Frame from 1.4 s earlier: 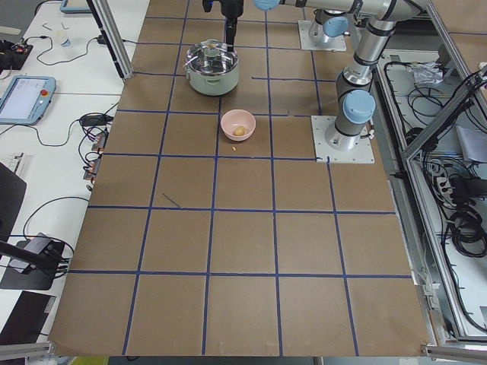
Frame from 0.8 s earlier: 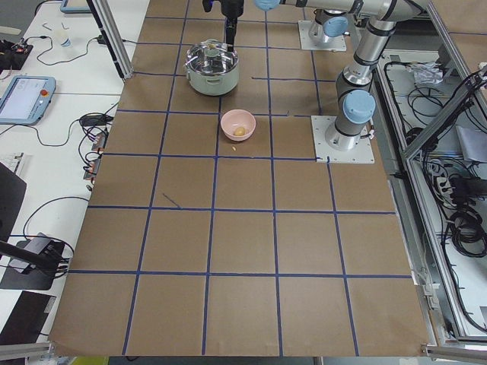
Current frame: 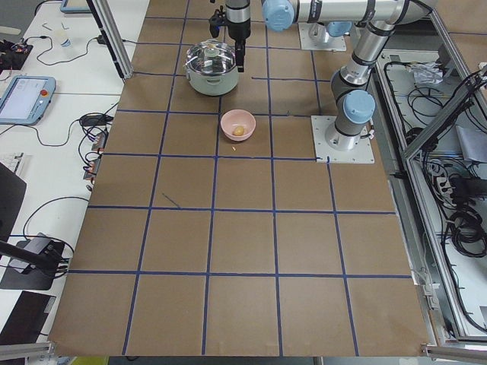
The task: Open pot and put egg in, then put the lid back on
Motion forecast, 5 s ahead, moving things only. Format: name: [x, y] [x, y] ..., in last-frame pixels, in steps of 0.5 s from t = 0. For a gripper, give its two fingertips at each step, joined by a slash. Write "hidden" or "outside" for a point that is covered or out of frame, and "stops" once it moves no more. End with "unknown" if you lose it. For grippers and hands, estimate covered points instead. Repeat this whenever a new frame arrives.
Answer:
glass pot lid: [211, 57] [211, 57] [211, 57] [211, 57] [211, 57] [211, 57] [211, 57] [207, 37] [206, 22] [207, 12] [208, 2]
robot's left gripper: [241, 71]/[242, 56] [244, 108]/[244, 93] [242, 130]/[243, 115] [240, 131]/[241, 116] [240, 132]/[241, 117] [240, 134]/[241, 119] stops
robot's right gripper: [212, 2]/outside [207, 29]/[212, 20] [205, 50]/[212, 41] [205, 54]/[212, 46] [208, 54]/[213, 47] [210, 53]/[213, 47] [210, 52]/[213, 47] [206, 40]/[210, 34] [204, 1]/outside outside outside

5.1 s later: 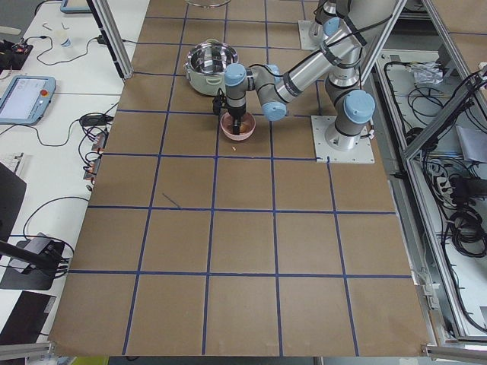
brown egg: [241, 129] [241, 129] [241, 129] [241, 128] [240, 126] [239, 124] [235, 111] [229, 86] [223, 70] [220, 68] [217, 67]
robot's left gripper: [238, 136]/[239, 121] [238, 136]/[240, 122] [239, 136]/[240, 123] [239, 134]/[239, 126] [238, 134]/[239, 126] [235, 128]/[236, 121] [235, 108]/[236, 100] [230, 91]/[230, 84] [213, 68]/[214, 61] [209, 67]/[210, 61] [212, 73]/[214, 67]

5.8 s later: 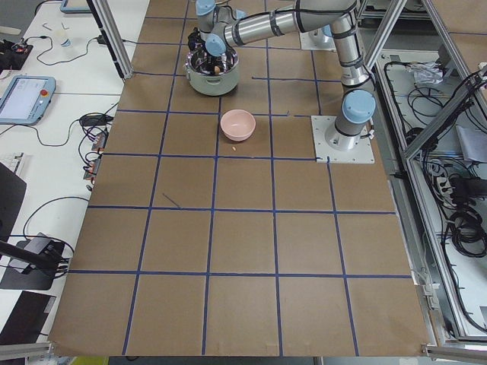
glass pot lid: hidden hidden hidden hidden [202, 36] [203, 43] [205, 53] [207, 56] stops
robot's left gripper: [213, 75]/[215, 67] [212, 72]/[214, 59] [216, 58]/[220, 45] [229, 50]/[233, 36] [233, 52]/[235, 38] [232, 55]/[235, 40] stops
robot's right gripper: outside outside outside outside [203, 19]/[206, 14] [199, 38]/[202, 33] [203, 48]/[207, 42] [206, 50]/[209, 44] [207, 50]/[210, 43] [204, 47]/[207, 39] [199, 24]/[203, 14]

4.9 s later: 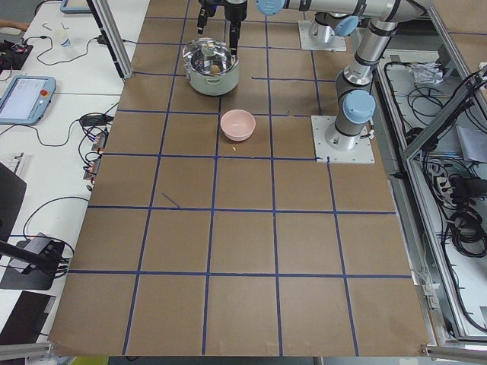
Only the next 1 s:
robot's right gripper: [199, 27]/[203, 19] [204, 6]/outside outside

